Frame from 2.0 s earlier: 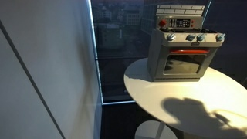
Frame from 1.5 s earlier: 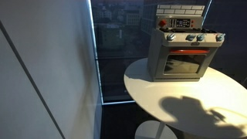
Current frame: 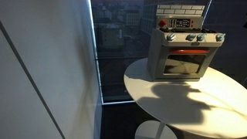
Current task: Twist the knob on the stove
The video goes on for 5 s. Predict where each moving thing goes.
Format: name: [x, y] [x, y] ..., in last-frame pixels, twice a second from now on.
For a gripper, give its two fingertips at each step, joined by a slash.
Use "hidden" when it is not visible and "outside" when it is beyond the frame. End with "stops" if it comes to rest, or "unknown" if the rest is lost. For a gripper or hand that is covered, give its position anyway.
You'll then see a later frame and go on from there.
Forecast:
black robot gripper: outside [235, 27]/[245, 34] [230, 27]/[245, 35] [228, 28]/[245, 35] [226, 29]/[243, 36] [221, 30]/[238, 37] [217, 31]/[234, 38] [215, 31]/[231, 38] [215, 31]/[229, 38] [216, 32]/[228, 38] [216, 33]/[226, 38]

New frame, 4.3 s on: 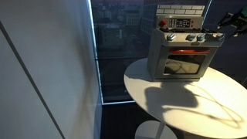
black robot gripper: [216, 32]/[228, 38] [216, 33]/[227, 38] [217, 34]/[225, 38] [217, 34]/[224, 38] [218, 35]/[223, 37] stops

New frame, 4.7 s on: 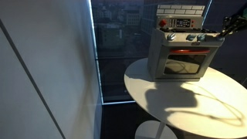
black robot gripper: [219, 36]/[222, 37] [219, 35]/[221, 38] [220, 35]/[221, 38] [220, 35]/[221, 38] [221, 34]/[222, 37] [231, 28]/[233, 31] [239, 26]/[240, 29] [241, 26]/[243, 28] outside outside outside

